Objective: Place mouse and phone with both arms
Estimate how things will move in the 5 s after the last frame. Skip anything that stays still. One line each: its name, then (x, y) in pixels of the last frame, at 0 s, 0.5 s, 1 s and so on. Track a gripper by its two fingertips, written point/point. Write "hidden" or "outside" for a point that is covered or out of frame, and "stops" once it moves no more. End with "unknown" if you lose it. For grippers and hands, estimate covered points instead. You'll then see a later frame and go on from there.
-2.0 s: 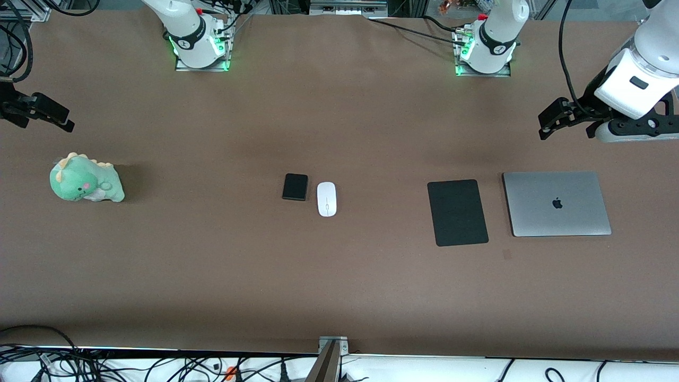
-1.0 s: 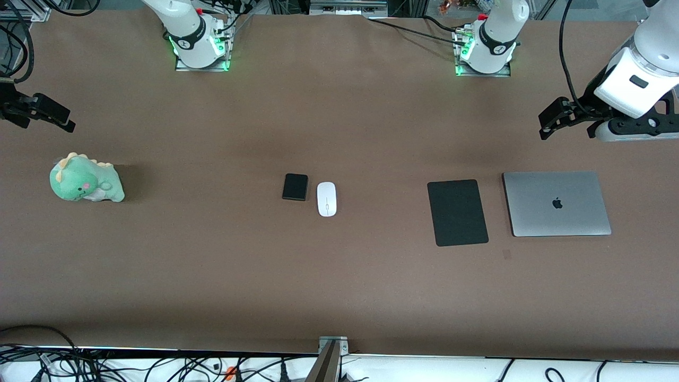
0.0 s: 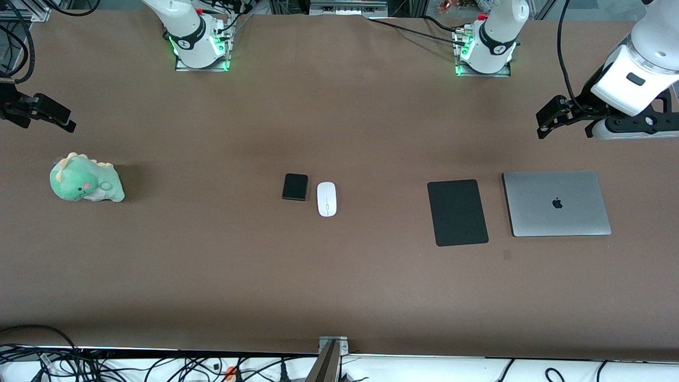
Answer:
robot's left gripper: (541, 134)/(585, 132) (541, 133)/(585, 132) (540, 133)/(584, 132) (512, 134)/(556, 136) (504, 153)/(544, 155) (481, 167)/(518, 166) (413, 182)/(446, 181) (351, 192)/(380, 187) (322, 194)/(349, 189) (312, 196)/(339, 193) (322, 203)/(339, 201)
robot's right gripper: (31, 125)/(72, 129) (32, 123)/(74, 127) (33, 123)/(74, 127) (41, 126)/(81, 130) (65, 138)/(103, 141) (76, 143)/(114, 146) (77, 143)/(114, 146) (79, 142)/(116, 146) stops

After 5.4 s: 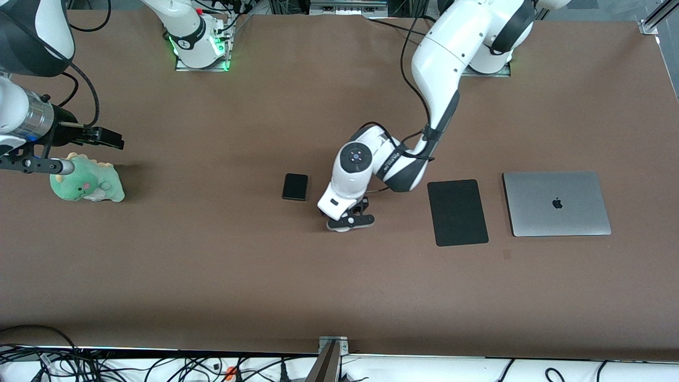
white computer mouse: (339, 213) hidden (457, 202) stops
small black phone: (295, 187) (295, 187) (295, 187) (295, 187) (295, 187) (295, 187) (295, 187) (295, 187) (293, 187) (277, 192) (218, 196)
robot's left gripper: (332, 215)/(350, 213) (380, 229)/(399, 227) (444, 210)/(463, 210) (448, 204)/(471, 203) (456, 210)/(485, 208) (497, 184)/(532, 181) (547, 139)/(589, 136) (568, 124)/(613, 124) (559, 123)/(604, 124) stops
robot's right gripper: (85, 142)/(121, 145) (143, 155)/(176, 160) (218, 175)/(248, 181) (265, 186)/(293, 190) (284, 186)/(311, 189) (281, 186)/(307, 190) (281, 185)/(307, 188) (280, 185)/(305, 189) (282, 187)/(304, 190) (267, 190)/(289, 191) (206, 201)/(231, 199)

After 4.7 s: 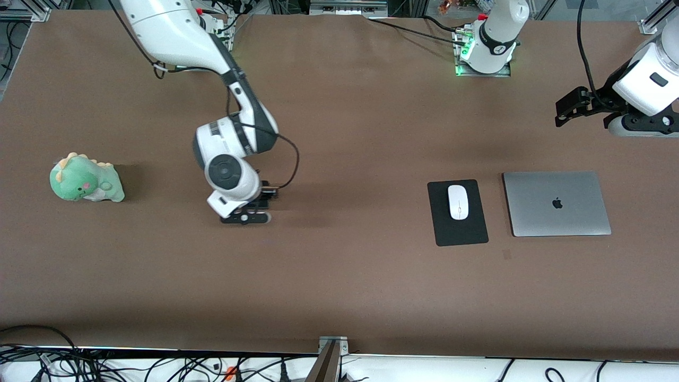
small black phone: (257, 197) (185, 195) (166, 185) stops
robot's right gripper: (245, 196)/(268, 196) (172, 197)/(196, 195) (152, 186)/(175, 186) (147, 187)/(171, 187) (146, 188)/(173, 188) (135, 187)/(164, 186) (111, 176)/(143, 174) (72, 145)/(108, 145) (57, 132)/(97, 132) (51, 128)/(92, 129) (46, 129)/(87, 130)

